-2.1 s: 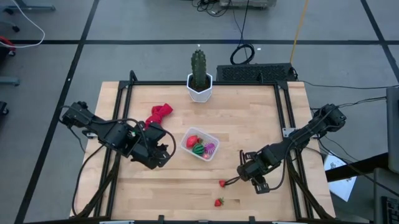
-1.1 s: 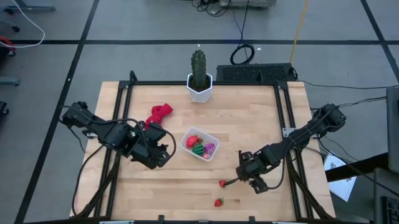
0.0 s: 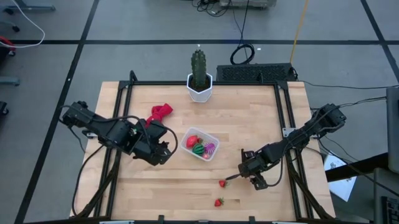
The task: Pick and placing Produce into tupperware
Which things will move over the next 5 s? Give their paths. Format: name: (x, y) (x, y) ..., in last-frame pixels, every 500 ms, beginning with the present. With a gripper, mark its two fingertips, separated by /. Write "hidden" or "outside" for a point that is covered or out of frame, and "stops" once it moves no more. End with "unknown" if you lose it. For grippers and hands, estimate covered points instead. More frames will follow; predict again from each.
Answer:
robot's left gripper: (163, 136)/(169, 143) (163, 134)/(170, 142) (163, 134)/(170, 142) (163, 134)/(169, 142) (163, 134)/(169, 142) (163, 134)/(169, 142) (163, 134)/(169, 142) (157, 130)/(164, 138) (153, 123)/(160, 130) stops
robot's right gripper: (250, 182)/(247, 172) (250, 182)/(246, 173) (250, 182)/(246, 173) (249, 180)/(246, 171) (248, 178)/(246, 172) (249, 176)/(248, 172) (236, 175)/(235, 171) (210, 154)/(210, 150) (206, 153)/(206, 148) stops

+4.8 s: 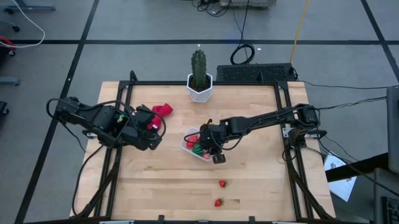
robot's right gripper: (206, 153)/(205, 148) (208, 152)/(207, 148) (208, 152)/(207, 148) (206, 149)/(205, 143) (205, 149)/(203, 141) (223, 162)/(220, 153) (230, 180)/(225, 172) (229, 187)/(227, 180) (231, 193)/(229, 185) (230, 192)/(231, 184) (222, 185)/(225, 178)

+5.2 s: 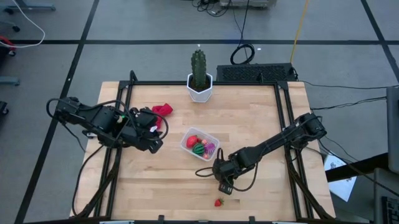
robot's right gripper: (223, 184)/(225, 177) (222, 185)/(224, 178) (222, 191)/(225, 185) (221, 191)/(223, 184) (219, 189)/(221, 182) (222, 187)/(223, 182) (224, 183)/(225, 178) (222, 176)/(224, 171) (210, 156)/(210, 151) (201, 142)/(201, 136) (202, 147)/(203, 142)

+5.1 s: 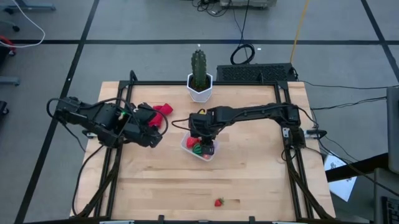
robot's left gripper: (153, 119)/(160, 127) (153, 116)/(160, 123) (153, 115)/(160, 122) (153, 115)/(160, 123) (153, 115)/(160, 122) (153, 115)/(160, 122) (153, 114)/(160, 122) (156, 114)/(162, 122) (164, 120)/(170, 127) (148, 123)/(155, 129) (148, 126)/(155, 131)
robot's right gripper: (202, 147)/(202, 142) (207, 149)/(207, 143) (205, 148)/(205, 143) (205, 148)/(205, 143) (205, 150)/(205, 142) (201, 148)/(200, 140) (224, 174)/(219, 163) (226, 192)/(220, 182) (229, 195)/(223, 186) (225, 205)/(218, 198) (221, 204)/(214, 198)

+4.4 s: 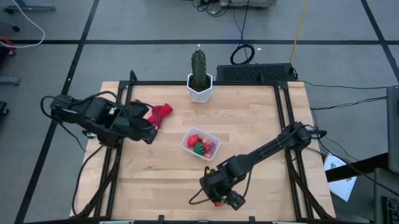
robot's right gripper: (225, 203)/(217, 195) (224, 204)/(216, 197) (219, 207)/(211, 200) (219, 209)/(212, 202) (222, 207)/(215, 200) (221, 207)/(214, 200) (218, 205)/(214, 200) (218, 199)/(214, 195) (208, 174)/(205, 169) (203, 149)/(200, 144) (200, 148)/(198, 143)

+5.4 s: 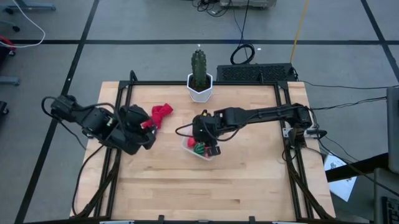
robot's left gripper: (150, 119)/(157, 127) (151, 129)/(156, 137) (152, 135)/(157, 144) (153, 135)/(158, 144) (153, 134)/(158, 143) (153, 134)/(158, 143) (153, 134)/(158, 143) (153, 134)/(158, 143) (151, 135)/(156, 144) (135, 153)/(137, 164) (156, 157)/(159, 165)
robot's right gripper: (202, 143)/(201, 137) (203, 147)/(203, 142) (199, 146)/(200, 140) (203, 146)/(203, 141) (202, 145)/(202, 139) (202, 145)/(202, 139) (202, 145)/(202, 139) (202, 145)/(203, 139) (201, 142)/(202, 133) (228, 150)/(225, 140) (236, 158)/(234, 150)

